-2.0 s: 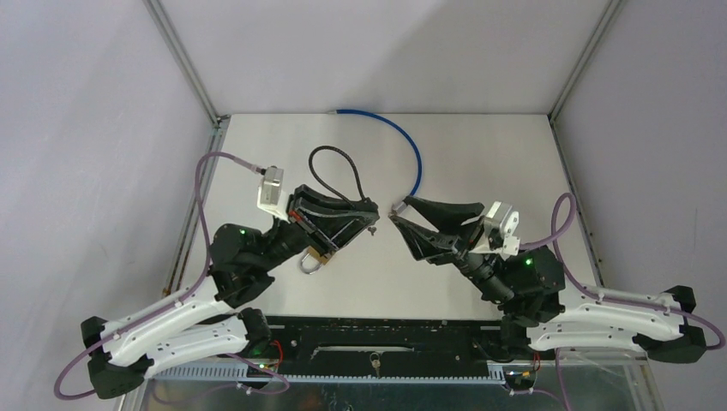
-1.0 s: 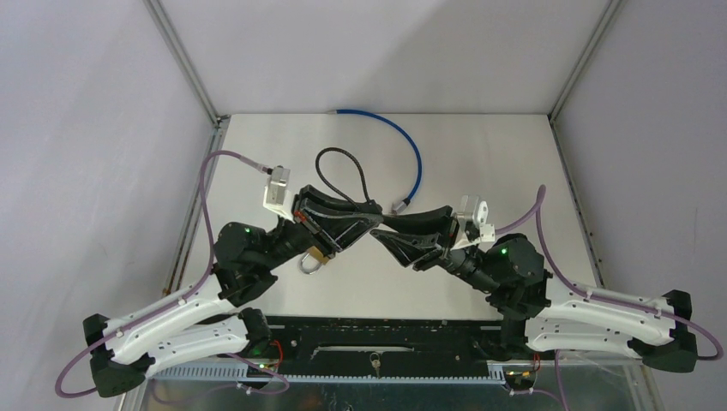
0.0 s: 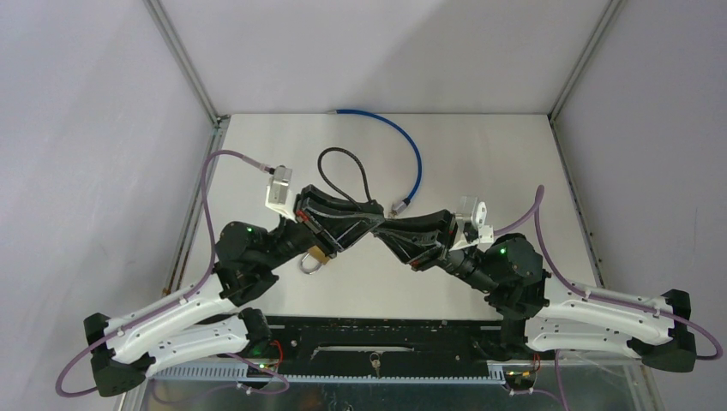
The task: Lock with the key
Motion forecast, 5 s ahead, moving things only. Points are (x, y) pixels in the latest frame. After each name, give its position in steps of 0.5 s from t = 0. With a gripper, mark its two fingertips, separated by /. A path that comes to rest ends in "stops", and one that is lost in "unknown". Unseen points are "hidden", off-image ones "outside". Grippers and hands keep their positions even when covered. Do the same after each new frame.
black cable padlock: (351, 184) (352, 184) (351, 182) (356, 184) (367, 197) (371, 207) (378, 218) (393, 226) (391, 230) (392, 229) (383, 219)
small silver keys: (375, 230) (376, 230) (376, 228) (378, 229) (381, 239) (383, 246) (384, 257) (391, 263) (390, 263) (391, 261) (388, 258)
robot's left gripper: (382, 210)/(383, 214) (384, 210)/(384, 213) (383, 207)/(383, 211) (384, 207)/(385, 211) (388, 220)/(389, 224) (392, 228)/(393, 233) (396, 239)/(396, 243) (402, 249)/(402, 254) stops
robot's right gripper: (372, 225)/(375, 220) (374, 222)/(374, 221) (371, 221)/(371, 219) (381, 241)/(391, 221) (399, 227)/(406, 215) (393, 249)/(396, 237) (392, 250)/(395, 238) (397, 243)/(402, 227) (399, 231)/(399, 231) (403, 227)/(403, 227) (416, 228)/(423, 215)

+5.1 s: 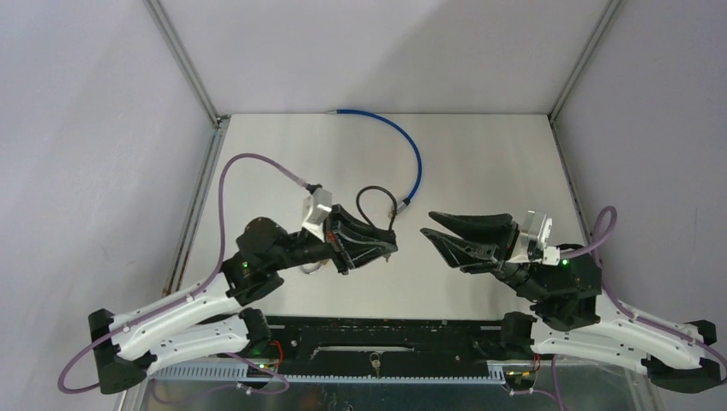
black cable padlock: (378, 216) (351, 207) (358, 211) (358, 212) (360, 213) (362, 216) (365, 224) (365, 236) (369, 241) stops
small silver keys: (386, 257) (376, 248) (380, 255) (382, 255) (383, 253) (385, 256) (385, 262) (384, 271) (383, 278) (386, 284) (385, 284)
robot's left gripper: (396, 239)/(397, 244) (380, 229)/(380, 234) (388, 236)/(387, 241) (389, 239)/(388, 244) (388, 239)/(387, 244) (390, 239)/(390, 245) (390, 250)/(389, 255) (388, 259)/(387, 265) (391, 264)/(390, 269) stops
robot's right gripper: (420, 226)/(427, 213) (391, 247)/(395, 232) (381, 254)/(383, 240) (378, 248)/(378, 245) (378, 246)/(378, 246) (379, 248)/(379, 248) (379, 257)/(379, 257) (378, 264)/(378, 264) (381, 270)/(381, 270) stops

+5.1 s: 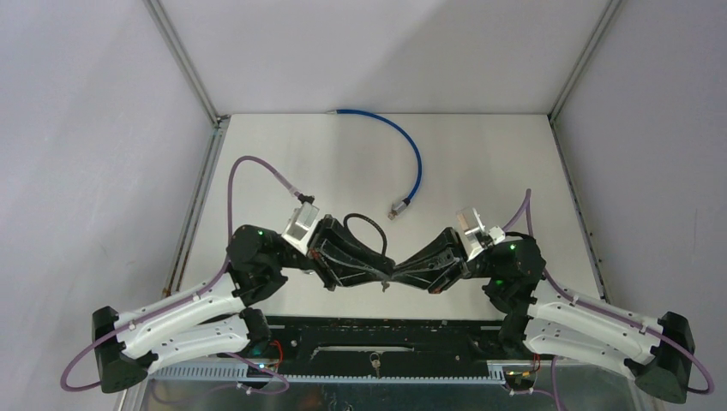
black cable padlock: (370, 243) (351, 223) (334, 199) (355, 189) (361, 231) (364, 250) stops
small silver keys: (385, 284) (384, 276) (406, 270) (416, 252) stops
robot's left gripper: (392, 267)/(390, 273) (374, 246)/(373, 253) (369, 216)/(370, 221) (368, 209)/(371, 210) (364, 250)/(368, 250) (365, 268)/(371, 268) (352, 266)/(370, 264) (355, 225)/(381, 230) (378, 191)/(400, 202) (392, 189)/(411, 198) (406, 195)/(414, 199)
robot's right gripper: (381, 273)/(381, 273) (384, 264)/(384, 264) (399, 231)/(399, 231) (407, 231)/(408, 230) (411, 246)/(440, 240) (415, 247)/(447, 242) (420, 244)/(453, 240) (428, 237)/(461, 235) (436, 231)/(469, 231) (448, 239)/(480, 240) (450, 241)/(483, 243)

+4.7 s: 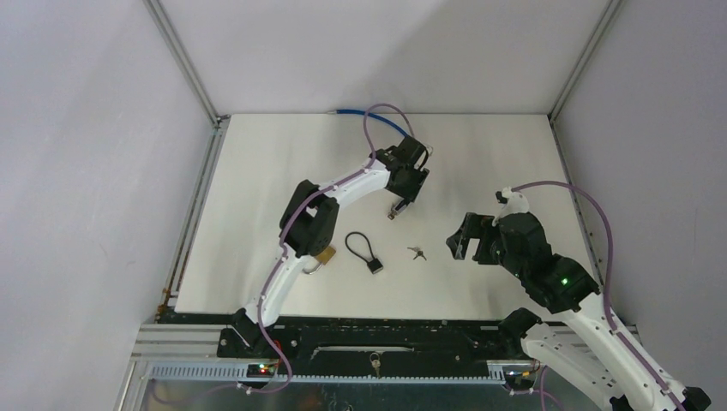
blue cable lock: (396, 156) (395, 157) (403, 179) (411, 201) (416, 212) (420, 219) (432, 224) (451, 227) (453, 227) (456, 222) (459, 215)
robot's left gripper: (400, 193)/(413, 200) (411, 200)/(413, 201) (402, 222)/(402, 222) (414, 233)/(414, 233) (415, 243)/(415, 243) (417, 256)/(417, 256) (409, 254)/(411, 259) (405, 224)/(420, 252) (416, 224)/(431, 256) (427, 240)/(436, 273) (434, 226)/(445, 253)
robot's right gripper: (449, 240)/(481, 242) (451, 242)/(484, 243) (453, 240)/(486, 243) (443, 221)/(467, 235) (431, 228)/(444, 246) (434, 214)/(443, 229) (445, 213)/(446, 214) (472, 203)/(473, 205) (473, 204)/(475, 206) stops

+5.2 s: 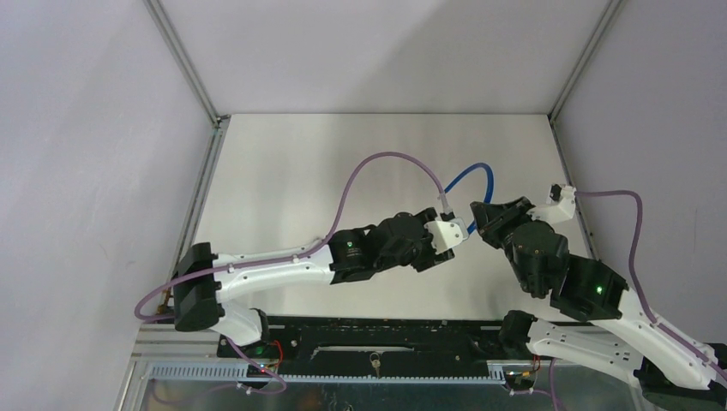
blue cable lock: (460, 212) (460, 214) (452, 215) (430, 215) (409, 220) (410, 232) (412, 234) (414, 234) (416, 234) stops
robot's left gripper: (432, 226)/(442, 249) (438, 236)/(442, 247) (436, 236)/(436, 237) (404, 215)/(405, 215) (389, 231)/(389, 231) (378, 243)/(378, 244) (348, 193)/(370, 227) (329, 182)/(357, 213) (336, 182)/(362, 211) (360, 185)/(377, 212) (369, 195)/(379, 211)
robot's right gripper: (475, 204)/(476, 205) (469, 207)/(470, 208) (470, 204)/(479, 210) (488, 206)/(505, 207) (437, 215)/(458, 195) (436, 206)/(442, 199) (446, 186)/(449, 184) (446, 191)/(450, 189) (449, 196)/(452, 194) (437, 210)/(440, 207) (434, 212)/(437, 210)

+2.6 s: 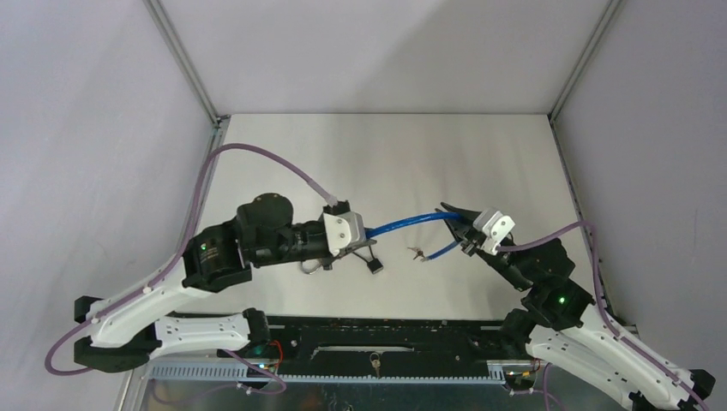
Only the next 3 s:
robot's left gripper: (375, 236)/(375, 237) (348, 190)/(371, 224) (322, 179)/(351, 209) (345, 184)/(367, 212) (363, 187)/(379, 214) (370, 197)/(379, 212) (374, 207)/(375, 208)
robot's right gripper: (437, 205)/(440, 202) (445, 184)/(449, 181) (451, 191)/(455, 189) (445, 201)/(448, 198) (436, 211)/(439, 208) stops

